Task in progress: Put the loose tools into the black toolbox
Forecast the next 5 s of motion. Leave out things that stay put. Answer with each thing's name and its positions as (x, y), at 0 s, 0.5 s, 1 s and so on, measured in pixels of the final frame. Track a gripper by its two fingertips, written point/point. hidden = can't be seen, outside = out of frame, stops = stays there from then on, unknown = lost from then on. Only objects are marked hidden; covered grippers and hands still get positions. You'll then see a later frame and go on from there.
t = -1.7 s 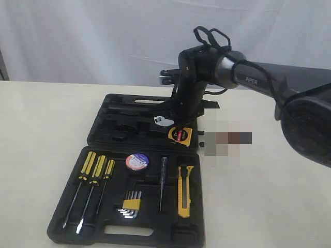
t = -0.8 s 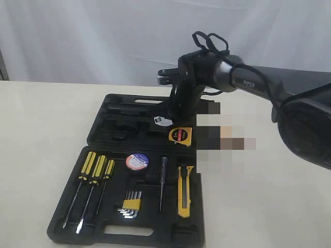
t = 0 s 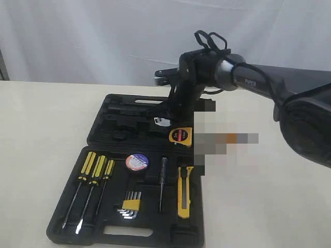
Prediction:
robot's right gripper: (173, 124)/(173, 124) (178, 127)/(178, 127) (175, 133)/(175, 133) (176, 129)/(176, 129) (191, 109)/(191, 109) (249, 100)/(249, 100) (262, 114)/(262, 114) (257, 127)/(257, 127) (256, 128)/(256, 128) (228, 115)/(228, 115) (233, 127)/(227, 105)

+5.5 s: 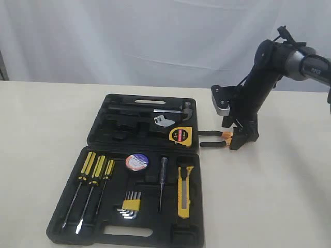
orange and black pliers: (227, 139) (228, 123) (229, 108) (220, 93) (192, 93) (157, 111) (129, 125) (125, 126) (120, 129) (115, 131) (115, 130)
robot's right gripper: (231, 148)/(224, 127) (224, 153)/(218, 135) (223, 136)/(221, 119) (225, 100)/(226, 81) (172, 101)/(179, 82) (132, 128)/(139, 106) (123, 135)/(131, 114) (117, 137)/(125, 116) (115, 139)/(124, 118) (115, 146)/(127, 121) (113, 124)/(113, 124)

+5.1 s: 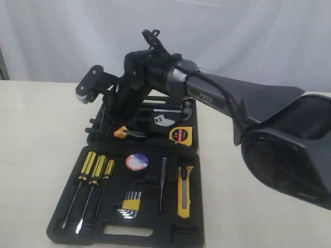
orange and black pliers: (115, 130) (116, 131) (117, 133) (118, 134) (119, 134) (126, 136) (136, 137) (139, 137) (144, 137) stops
black toolbox: (132, 174) (132, 174) (132, 174) (132, 174) (132, 174) (146, 175) (160, 176) (163, 176) stops
yellow tape measure: (180, 136) (180, 136) (180, 136) (180, 136) (180, 136) (188, 136) (197, 136) (200, 136) stops
robot's right gripper: (110, 123)/(110, 123) (97, 118)/(97, 118) (108, 130)/(108, 130) (114, 127)/(114, 127) (100, 121)/(100, 121) (115, 135)/(115, 135) (131, 134)/(131, 134) (95, 132)/(95, 132) (103, 137)/(103, 137) (109, 135)/(109, 135) (116, 140)/(116, 140)

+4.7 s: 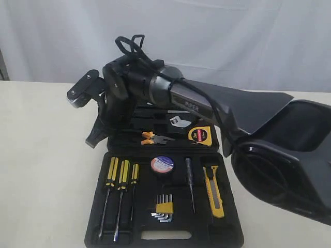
robot's right gripper: (112, 127)/(112, 127) (115, 115)/(115, 115) (153, 173)/(153, 173) (165, 160)/(165, 160) (161, 173)/(161, 173) (136, 213)/(136, 213) (121, 164)/(121, 164) (169, 208)/(169, 208) outside/(173, 235) outside/(168, 236) outside/(163, 231)

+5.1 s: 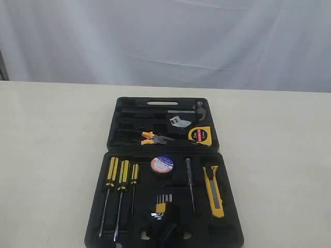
black toolbox: (163, 176) (164, 176) (164, 176) (162, 179) (161, 178) (169, 154) (170, 173) stops
robot's right gripper: outside/(159, 227) outside/(163, 219) (158, 245)/(161, 231) outside/(146, 238) (118, 189)/(121, 177) (161, 103)/(165, 96) (181, 137)/(184, 132) (183, 140)/(195, 122) (180, 139)/(194, 123) (181, 131)/(195, 117) (222, 82)/(237, 76)

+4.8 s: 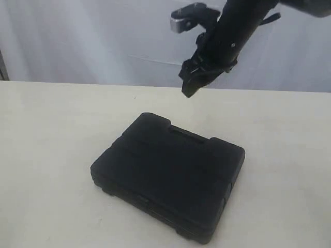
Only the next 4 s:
robot's right gripper: (186, 94)/(205, 81) (242, 147)/(248, 145) (230, 118)/(231, 118) (265, 69)/(265, 69) (329, 152)/(329, 152) outside outside stops

